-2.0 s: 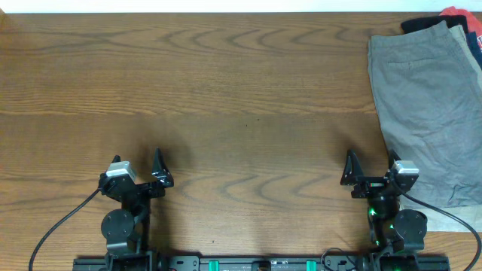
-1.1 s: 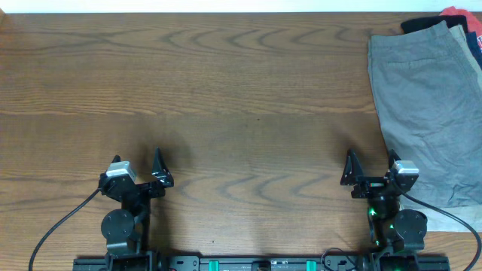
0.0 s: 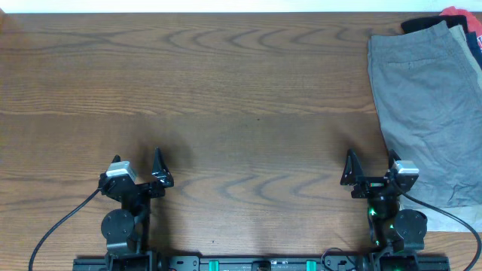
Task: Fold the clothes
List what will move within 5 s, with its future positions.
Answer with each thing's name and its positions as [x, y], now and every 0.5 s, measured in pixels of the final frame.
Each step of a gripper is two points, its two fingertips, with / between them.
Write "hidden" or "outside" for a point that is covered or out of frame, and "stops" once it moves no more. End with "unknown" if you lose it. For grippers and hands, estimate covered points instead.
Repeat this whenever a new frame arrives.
right gripper: [350, 150]/[392, 150] [350, 150]/[392, 150] [350, 150]/[392, 150] [350, 150]/[392, 150] [346, 150]/[383, 151] [332, 157]/[355, 153] [322, 166]/[341, 157] [327, 164]/[351, 148] [339, 139]/[375, 125] [352, 73]/[395, 67] [356, 56]/[398, 56]

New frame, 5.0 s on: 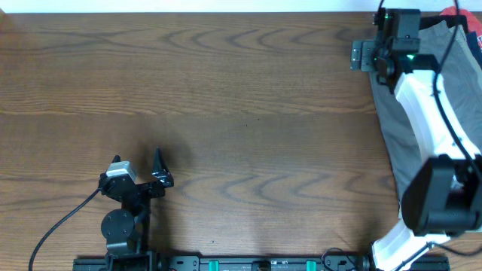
grey shorts: [431, 117] [431, 117] [431, 117] [431, 117] [434, 118] [421, 123] [371, 123] [278, 137] [267, 136] stops
right gripper: [356, 56]/[398, 56] [358, 64]/[392, 64] [364, 70]/[381, 70] [370, 71]/[376, 71] [386, 55]/[391, 55] [354, 61]/[359, 59] [285, 72]/[290, 69] [197, 119]/[201, 115] [235, 108]/[246, 75] [314, 110]/[337, 82] [338, 121]/[365, 98]

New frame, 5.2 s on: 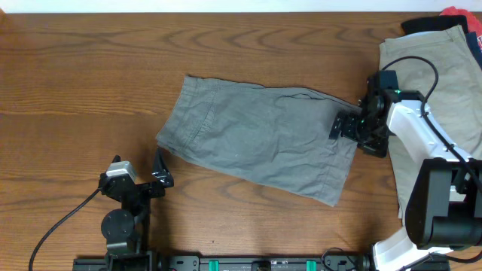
grey shorts: [267, 136] [262, 133] [258, 129] [261, 118] [261, 118] [261, 118] [261, 118] [261, 119] [262, 123] [263, 126] [265, 130]
right gripper: [334, 128]/[360, 107] [336, 127]/[351, 114] [338, 126]/[343, 122] [338, 110]/[343, 106] [334, 90]/[363, 69] [295, 112]/[311, 87] [268, 129]/[276, 104] [255, 138]/[262, 118] [249, 143]/[255, 129] [243, 148]/[247, 140] [243, 153]/[248, 140]

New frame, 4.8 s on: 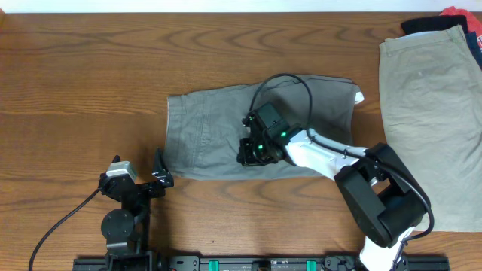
left gripper: [117, 156]/[158, 148] [117, 156]/[158, 148] [117, 156]/[158, 148] [117, 156]/[158, 148] [117, 156]/[158, 148] [133, 155]/[169, 152] [163, 155]/[191, 159] [175, 156]/[202, 164] [144, 131]/[176, 140] [142, 113]/[172, 125] [158, 118]/[183, 133]
right gripper: [244, 151]/[247, 145] [241, 157]/[249, 131] [264, 116]/[291, 87] [320, 114]/[351, 90] [375, 113]/[411, 94] [386, 112]/[423, 95] stops

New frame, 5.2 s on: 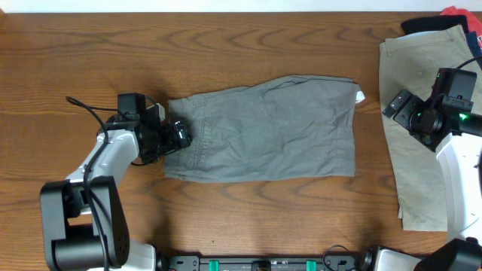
grey shorts: [266, 131] [273, 129] [262, 135] [244, 140] [216, 140] [233, 141] [240, 141] [241, 142] [242, 142] [247, 142] [249, 142]
left gripper: [166, 123]/[188, 139] [185, 133]/[189, 137] [170, 133]/[174, 137] [156, 128]/[159, 132] [154, 109]/[157, 113] [202, 108]/[206, 112] [233, 115]/[237, 118] [245, 124]/[249, 126] [247, 124]/[250, 126] [248, 123]/[251, 126] [256, 132]/[260, 134]

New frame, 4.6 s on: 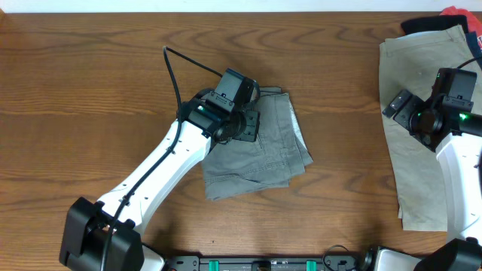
left gripper: [248, 123]/[252, 126] [258, 134]/[263, 136] [269, 144]/[274, 146] [272, 135]/[277, 137] [272, 115]/[277, 117] [267, 107]/[271, 109] [252, 102]/[268, 109] [215, 105]/[252, 116] [166, 105]/[199, 115] [162, 112]/[192, 125] [175, 123]/[202, 138]

